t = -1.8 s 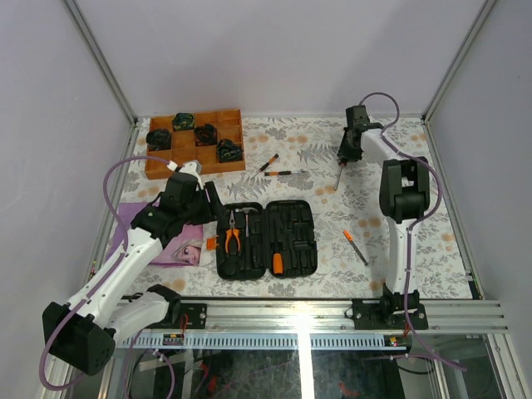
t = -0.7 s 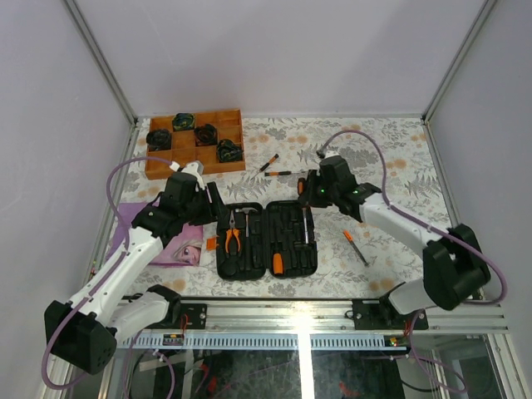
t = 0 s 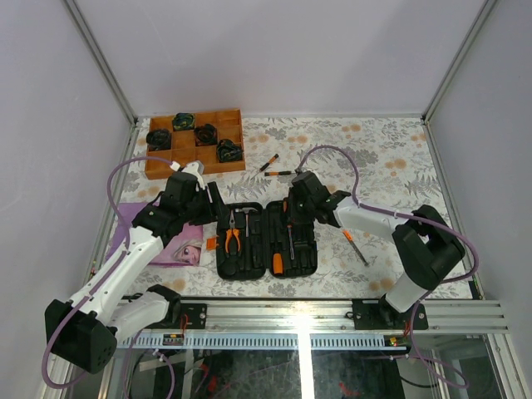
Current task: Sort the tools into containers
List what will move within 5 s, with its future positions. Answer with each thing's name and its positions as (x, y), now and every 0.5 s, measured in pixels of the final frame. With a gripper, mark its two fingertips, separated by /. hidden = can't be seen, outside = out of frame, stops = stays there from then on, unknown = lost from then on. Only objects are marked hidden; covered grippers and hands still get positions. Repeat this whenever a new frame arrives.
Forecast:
robot's left gripper: (211, 214)/(228, 211) (211, 214)/(228, 210) (212, 214)/(228, 211) (241, 218)/(257, 217) (253, 211)/(268, 210) (248, 210)/(263, 209) (242, 214)/(257, 213) (251, 212)/(266, 210) (266, 209)/(278, 206) (269, 211)/(279, 209) (270, 213)/(279, 211)
robot's right gripper: (285, 217)/(290, 217) (281, 217)/(291, 218) (287, 212)/(296, 213) (300, 228)/(309, 229) (310, 241)/(320, 242) (309, 247)/(313, 247) (308, 242)/(312, 241) (311, 236)/(323, 233) (312, 235)/(323, 234) (313, 239)/(321, 239) (311, 242)/(317, 242)

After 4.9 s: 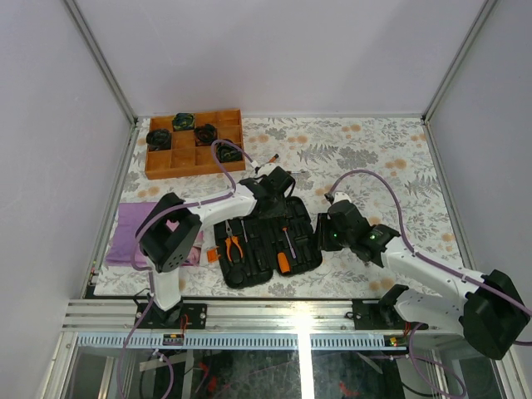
robot's left gripper: (270, 213)/(279, 211) (274, 212)/(279, 211) (275, 212)/(279, 211) (277, 209)/(282, 208) stops
robot's right gripper: (311, 242)/(318, 241) (309, 244)/(313, 244) (302, 245)/(307, 244) (298, 244)/(302, 244) (294, 240)/(297, 240) (293, 243)/(295, 242) (294, 250)/(294, 250) (297, 242)/(300, 242) (298, 245)/(299, 245) stops

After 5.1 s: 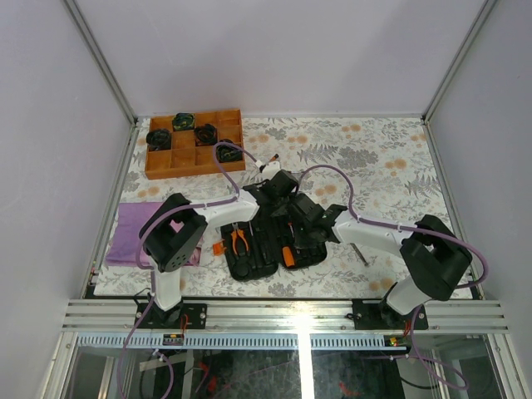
black tool case: (273, 236) (269, 230) (268, 232) (271, 252) stops
black and orange screwdriver: (291, 226) (288, 223) (288, 225) (288, 238) stops
robot's left gripper: (281, 209)/(286, 208) (282, 207)/(286, 206) (281, 215)/(285, 214) (275, 231)/(277, 230) (269, 233)/(275, 232) (260, 214)/(272, 211) (247, 198)/(261, 194) (256, 198)/(262, 196) (270, 209)/(277, 207) (268, 217)/(276, 214) (269, 218)/(275, 216)
robot's right gripper: (298, 248)/(299, 248) (292, 247)/(293, 247) (293, 248)/(294, 248) (299, 258)/(305, 257) (306, 257)/(312, 256) (304, 248)/(312, 245) (305, 247)/(314, 244) (305, 248)/(313, 245) (302, 249)/(311, 246) stops

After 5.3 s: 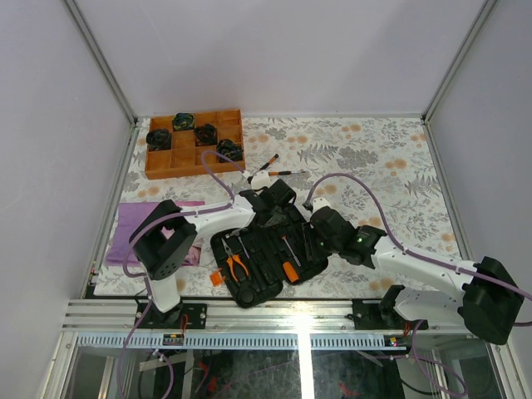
black tool case: (269, 254) (269, 254) (269, 254) (269, 254) (269, 254) (263, 249) (263, 248) (268, 247) (271, 245) (276, 244) (282, 241)
black and orange screwdriver: (285, 239) (285, 239) (285, 239) (285, 239) (285, 239) (281, 237) (281, 237) (285, 234) (287, 231) (291, 230) (297, 226)
robot's left gripper: (269, 218)/(275, 216) (269, 218)/(275, 216) (269, 218)/(275, 216) (269, 218)/(275, 217) (269, 219)/(275, 217) (270, 217)/(275, 215) (270, 215)/(275, 213) (268, 209)/(275, 207) (220, 232)/(231, 227) (216, 252)/(229, 246) (229, 239)/(241, 234)
robot's right gripper: (301, 251)/(309, 249) (297, 252)/(301, 250) (297, 256)/(300, 256) (295, 257)/(296, 257) (294, 254)/(294, 254) (289, 255)/(289, 255) (287, 252)/(287, 252) (291, 248)/(293, 248) (295, 247)/(297, 246) (297, 246)/(299, 246) (304, 238)/(309, 238)

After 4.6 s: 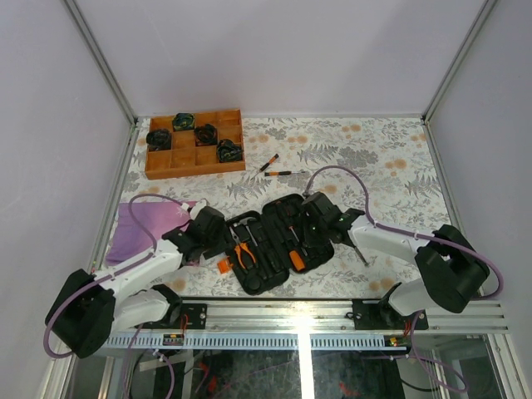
black tool case: (278, 244) (284, 239) (287, 236) stops
black and orange screwdriver: (292, 229) (299, 225) (304, 224) stops
orange utility knife: (356, 248) (356, 248) (356, 248) (356, 248) (356, 248) (356, 248) (355, 247) (357, 243) (360, 239) (353, 233) (302, 236)
robot's left gripper: (221, 248)/(234, 242) (229, 235)/(242, 229) (236, 220)/(249, 215) (220, 208)/(236, 202) (205, 216)/(223, 211) (200, 216)/(219, 211) (200, 216)/(218, 211) (200, 216)/(219, 211) (201, 216)/(219, 212) (206, 219)/(226, 215) (197, 213)/(219, 206)
robot's right gripper: (300, 244)/(303, 243) (307, 235)/(314, 234) (325, 234)/(338, 234) (346, 235)/(360, 237) (345, 243)/(358, 244) (343, 237)/(355, 238) (348, 233)/(352, 233) (351, 232)/(358, 233) (355, 235)/(357, 235) (355, 211)/(357, 212) (291, 217)/(293, 217)

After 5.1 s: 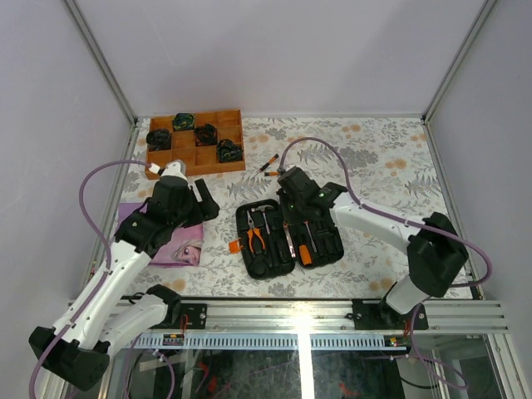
robot's right gripper: (284, 220)/(285, 219) (275, 225)/(276, 224) (277, 224)/(279, 223) (274, 224)/(279, 222) (277, 228)/(279, 227) (280, 232)/(281, 231) (281, 233)/(281, 233) (281, 234)/(281, 234) (281, 233)/(283, 232) (285, 227)/(287, 226) (282, 232)/(282, 232)

